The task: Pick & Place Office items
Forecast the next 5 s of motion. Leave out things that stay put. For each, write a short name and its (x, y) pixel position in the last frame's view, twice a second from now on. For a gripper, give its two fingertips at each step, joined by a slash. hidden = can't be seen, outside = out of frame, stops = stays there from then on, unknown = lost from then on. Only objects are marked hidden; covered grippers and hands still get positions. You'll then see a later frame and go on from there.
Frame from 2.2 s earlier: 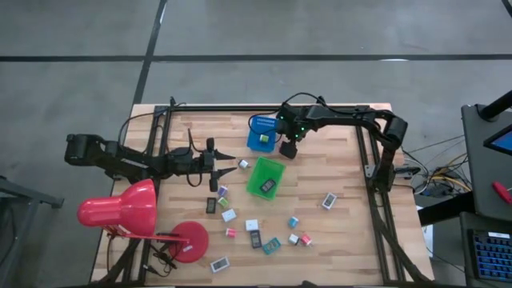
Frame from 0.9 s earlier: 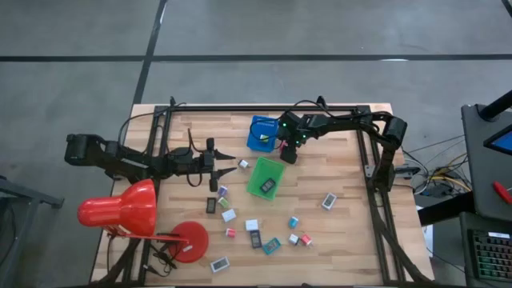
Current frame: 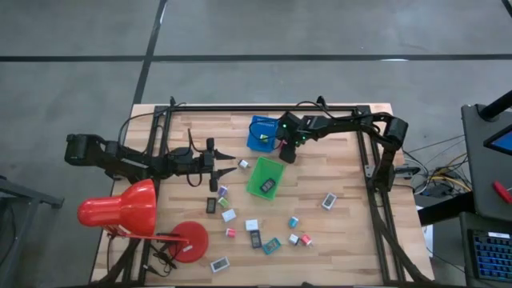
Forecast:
pink cube-shaped stamp: (283, 144) (279, 138) (275, 133) (270, 128) (267, 126) (263, 124) (268, 123) (265, 126) (265, 129) stops
robot's right gripper: (282, 149)/(284, 143) (287, 143)/(290, 137) (281, 136)/(283, 131) (266, 133)/(268, 127) (260, 131)/(262, 125) (263, 129)/(265, 124) (267, 129)/(269, 123) (263, 134)/(265, 129) stops

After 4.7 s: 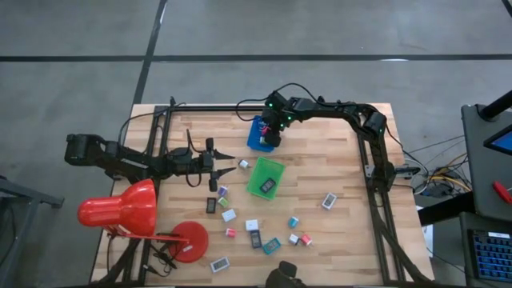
robot's left gripper: (235, 158)/(236, 168) (235, 158)/(236, 168) (235, 158)/(236, 168) (235, 158)/(236, 168) (235, 157)/(236, 167) (231, 155)/(232, 165) (229, 161)/(230, 171) (227, 168)/(227, 177) (234, 169)/(235, 178) (236, 162)/(236, 172) (240, 162)/(238, 170)
robot's right gripper: (265, 137)/(267, 130) (263, 135)/(265, 129) (256, 128)/(258, 120) (258, 134)/(261, 122) (251, 154)/(250, 137) (255, 173)/(252, 152) (276, 185)/(274, 163) (283, 186)/(281, 165) stops

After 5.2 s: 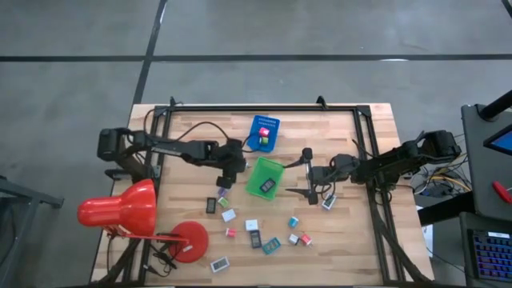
white and black stamp: (244, 164) hidden hidden (244, 166) (244, 166) (244, 166) (248, 159) (254, 147) (259, 136) (263, 132) (262, 133)
robot's left gripper: (242, 161)/(239, 169) (245, 157)/(242, 165) (244, 159)/(241, 168) (245, 161)/(242, 169) (244, 162)/(242, 168) (242, 162)/(240, 168) (247, 159)/(246, 165) (257, 145)/(256, 151) (260, 133)/(260, 140) (265, 131)/(265, 137) (262, 131)/(263, 136)

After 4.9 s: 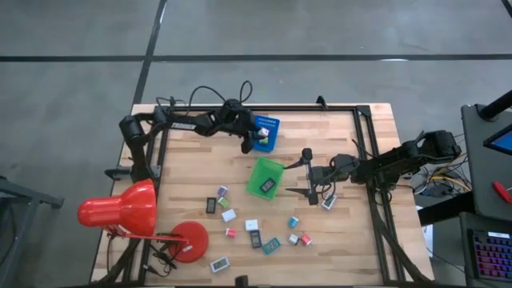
pink cube-shaped stamp: (264, 132) (264, 132) (264, 132) hidden hidden hidden (254, 127) stops
robot's left gripper: (263, 132)/(264, 137) (259, 134)/(260, 139) (259, 136)/(259, 141) (260, 141)/(261, 146) (260, 139)/(261, 144) (261, 135)/(262, 143) (263, 127)/(263, 137) (244, 145)/(243, 156) (231, 155)/(230, 167) (230, 159)/(228, 170) (230, 160)/(228, 171)
robot's right gripper: (285, 188)/(283, 170) (285, 188)/(283, 170) (285, 188)/(283, 169) (285, 188)/(283, 169) (285, 188)/(283, 169) (285, 188)/(283, 169) (285, 188)/(283, 169) (284, 188)/(282, 169) (276, 185)/(275, 167) (267, 191)/(266, 173) (268, 200)/(267, 182)

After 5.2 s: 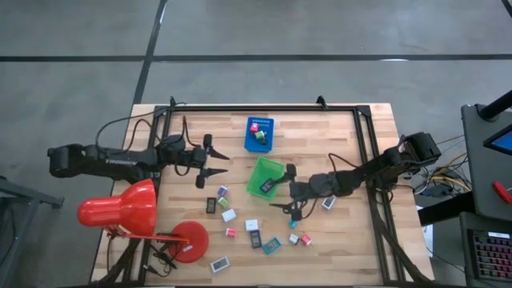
robot's left gripper: (230, 160)/(228, 171) (224, 159)/(223, 170) (220, 158)/(220, 169) stops
robot's right gripper: (269, 204)/(268, 186) (273, 211)/(273, 192) (269, 229)/(266, 210) (272, 252)/(268, 233) (276, 257)/(272, 238) (276, 254)/(271, 237) (276, 254)/(271, 236) (274, 256)/(269, 239) (273, 253)/(270, 240) (274, 250)/(271, 243) (274, 252)/(272, 244)

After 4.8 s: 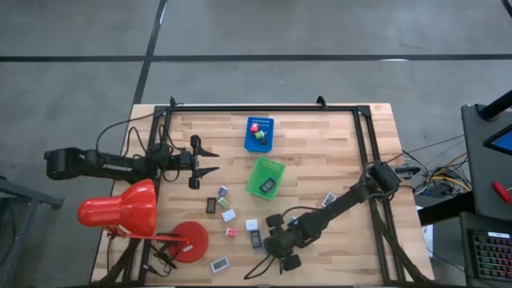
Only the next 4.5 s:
teal rectangular ink pad: (271, 246) (271, 246) (264, 247) (256, 246) (244, 238) (246, 230) (244, 218) (247, 192) (257, 178) (258, 177)
robot's right gripper: (274, 251)/(272, 244) (274, 252)/(271, 245) (267, 253)/(264, 246) (254, 251)/(251, 243) (243, 242)/(241, 235) (245, 235)/(242, 227) (241, 221)/(241, 213) (245, 193)/(248, 186) (254, 179)/(259, 174) (256, 179)/(261, 173)

